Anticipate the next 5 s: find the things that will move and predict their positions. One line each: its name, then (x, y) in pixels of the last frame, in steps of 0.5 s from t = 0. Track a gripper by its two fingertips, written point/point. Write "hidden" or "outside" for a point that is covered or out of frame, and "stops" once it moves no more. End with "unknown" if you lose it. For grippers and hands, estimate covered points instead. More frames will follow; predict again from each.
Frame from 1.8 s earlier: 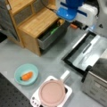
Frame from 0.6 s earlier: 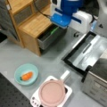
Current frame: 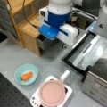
gripper: (50, 39)/(62, 47) (39, 45)/(50, 54) (31, 54)/(42, 63) (27, 57)/(37, 66) (23, 60)/(33, 69) (20, 62)/(30, 70) (20, 63)/(31, 71) (22, 65)/(32, 73) (22, 67)/(32, 74) (22, 69)/(33, 77) (23, 71)/(33, 79)

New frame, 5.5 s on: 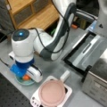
orange toy carrot: (27, 77) (27, 77) (27, 78) (26, 77) (24, 76) (24, 74) (26, 75) (31, 78) (38, 83) (43, 86) (48, 88)
gripper: (23, 71)/(33, 79) (23, 71)/(33, 79) (27, 75)/(32, 79) (27, 75)/(31, 78) (25, 73)/(29, 76) (25, 70)/(29, 73) (28, 71)/(32, 74) (32, 73)/(36, 76) (40, 79)/(45, 83) (46, 82)/(51, 86) (50, 83)/(55, 87)

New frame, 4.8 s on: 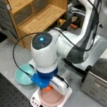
orange toy carrot: (47, 88) (50, 89) (51, 90) (51, 91) (52, 90) (52, 89) (52, 88) (54, 89) stops
gripper: (48, 83)/(53, 87) (51, 84)/(56, 87) (52, 84)/(57, 88) (52, 85)/(56, 89) (48, 83)/(59, 92) (48, 83)/(60, 92) (45, 79)/(57, 89) (37, 72)/(49, 80) (27, 65)/(40, 72) (22, 59)/(34, 65) (18, 61)/(30, 66)

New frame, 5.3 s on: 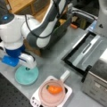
teal bowl: (27, 74) (27, 74) (27, 74) (27, 74) (27, 74) (27, 74) (27, 74) (29, 76) (28, 75) (26, 72) (26, 68)
gripper: (16, 63)/(27, 68) (13, 66)/(24, 71) (14, 67)/(25, 72) (16, 70)/(27, 75) (17, 70)/(27, 75) (17, 70)/(28, 75) (20, 72)/(25, 74) (22, 73)/(22, 73) (22, 73)/(22, 73) (20, 68)/(20, 69) (20, 65)/(20, 65)

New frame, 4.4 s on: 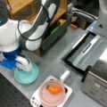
teal bowl: (26, 73) (26, 69) (27, 66) (28, 64) (36, 63) (47, 64) (58, 63) (65, 60) (74, 54) (82, 49) (86, 50)
gripper: (20, 70)/(20, 70) (20, 66)/(20, 66) (20, 64)/(21, 64) (22, 61)/(22, 62) (29, 61)/(29, 61) (39, 62)/(39, 62) (50, 63)/(50, 63) (55, 59)/(56, 59) (66, 52)/(66, 52) (73, 46)/(73, 46) (76, 46)/(76, 47)

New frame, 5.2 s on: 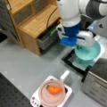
teal bowl: (88, 50) (91, 48) (93, 46) (96, 47) (97, 48) (96, 49) (95, 48) stops
gripper: (78, 47)/(79, 48) (82, 46)/(82, 46) (84, 43)/(85, 43) (87, 44)/(87, 44) (87, 44)/(88, 44) (85, 44)/(89, 45) (82, 43)/(92, 46) (81, 42)/(93, 46) (79, 41)/(91, 47) (77, 42)/(89, 48) (71, 45)/(84, 51)

